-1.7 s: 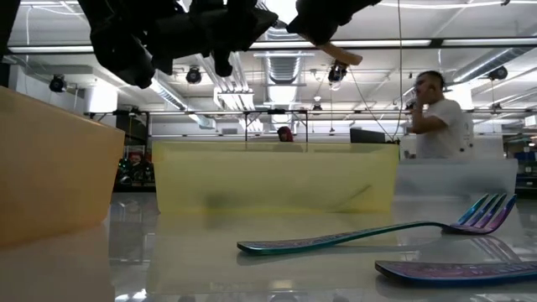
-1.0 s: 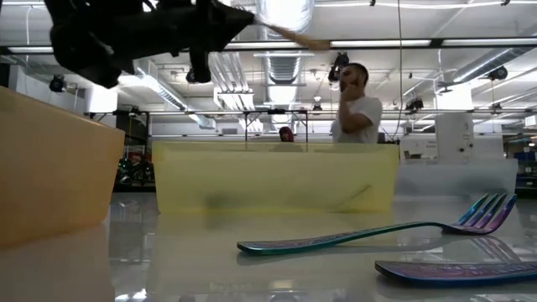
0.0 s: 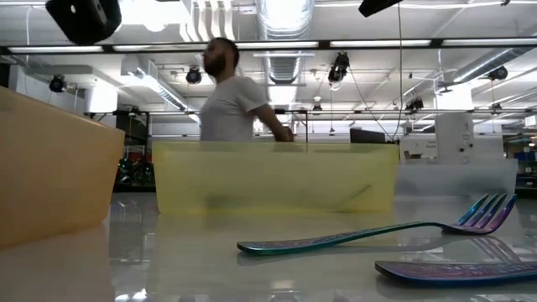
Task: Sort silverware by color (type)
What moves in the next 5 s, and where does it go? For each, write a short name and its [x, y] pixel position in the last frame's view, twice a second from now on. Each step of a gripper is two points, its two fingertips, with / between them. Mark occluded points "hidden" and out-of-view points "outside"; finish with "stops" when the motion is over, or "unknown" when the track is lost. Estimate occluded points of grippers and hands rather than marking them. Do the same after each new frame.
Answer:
iridescent metal fork: [383, 229] [383, 229] [383, 229] [383, 229] [383, 229] [383, 229] [383, 229] [383, 229] [377, 230] [370, 230] [363, 231]
robot's right gripper: [362, 16]/[364, 17] [363, 18]/[365, 20] [370, 36]/[371, 36] [381, 58]/[382, 58] [382, 61]/[383, 60] [382, 61]/[382, 60] [386, 64]/[387, 64] [391, 68]/[391, 68] [428, 87]/[425, 90] [458, 184]/[441, 178] [422, 205]/[404, 196]

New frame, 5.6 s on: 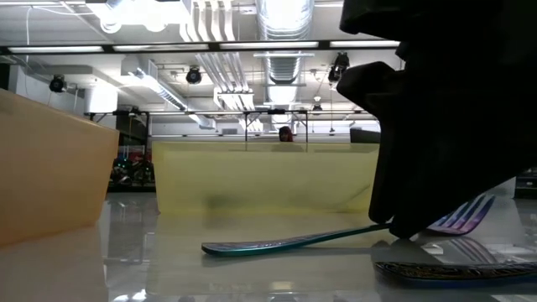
iridescent metal fork: [354, 231] [354, 227] [342, 156] [270, 86] hidden hidden hidden hidden hidden hidden hidden
robot's left gripper: outside outside outside outside outside outside outside [429, 86]/[448, 70] outside outside outside
robot's right gripper: [393, 229]/[378, 219] [387, 233]/[386, 232] [377, 158]/[377, 158] [286, 93]/[286, 93] [275, 122]/[276, 120] [334, 91]/[333, 91] outside outside outside outside outside

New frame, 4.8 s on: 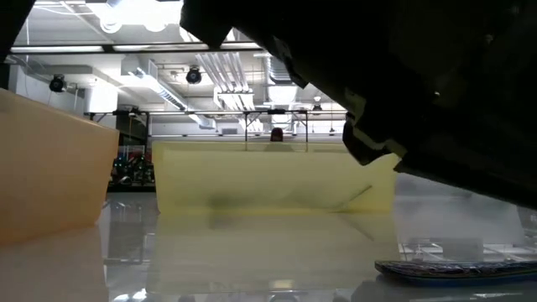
iridescent utensil with patterned handle: [512, 270] [505, 263] [498, 257] [491, 250] [421, 175] [351, 101] [315, 106] [287, 132] hidden hidden hidden
robot's left gripper: outside outside outside outside [388, 205]/[388, 205] [341, 111]/[341, 111] [278, 75]/[278, 75] [265, 138]/[265, 138] [267, 146]/[267, 148] [271, 63]/[273, 64] outside
robot's right gripper: outside outside outside/[535, 3] outside outside [523, 3]/[506, 9] [469, 105]/[464, 104] [469, 124]/[465, 125] [468, 118]/[464, 119] [418, 140]/[417, 139] [370, 155]/[371, 156]

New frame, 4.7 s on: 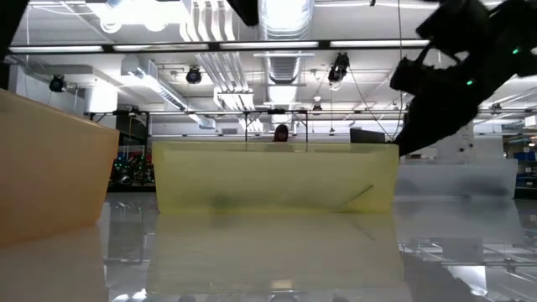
robot's left gripper: [251, 29]/[254, 29] outside outside [134, 8]/[138, 6] [135, 8]/[139, 5] [138, 3]/outside outside outside outside outside [248, 31]/[256, 24]
robot's right gripper: [389, 156]/[388, 157] [374, 157]/[374, 159] [378, 133]/[379, 135] [393, 120]/[394, 122] [407, 108]/[408, 111] [409, 116]/[411, 118] [409, 124]/[411, 126] stops

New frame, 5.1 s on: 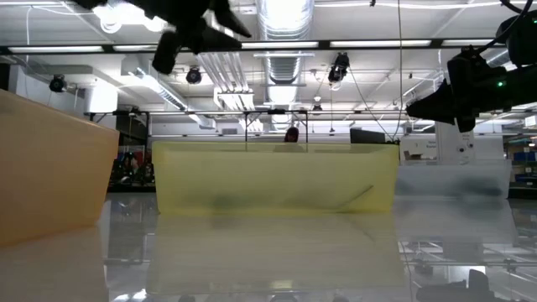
robot's left gripper: [244, 42]/[251, 34] [186, 51]/[188, 45] [150, 53]/[151, 46] [133, 83]/[136, 78] [124, 104]/[128, 102] stops

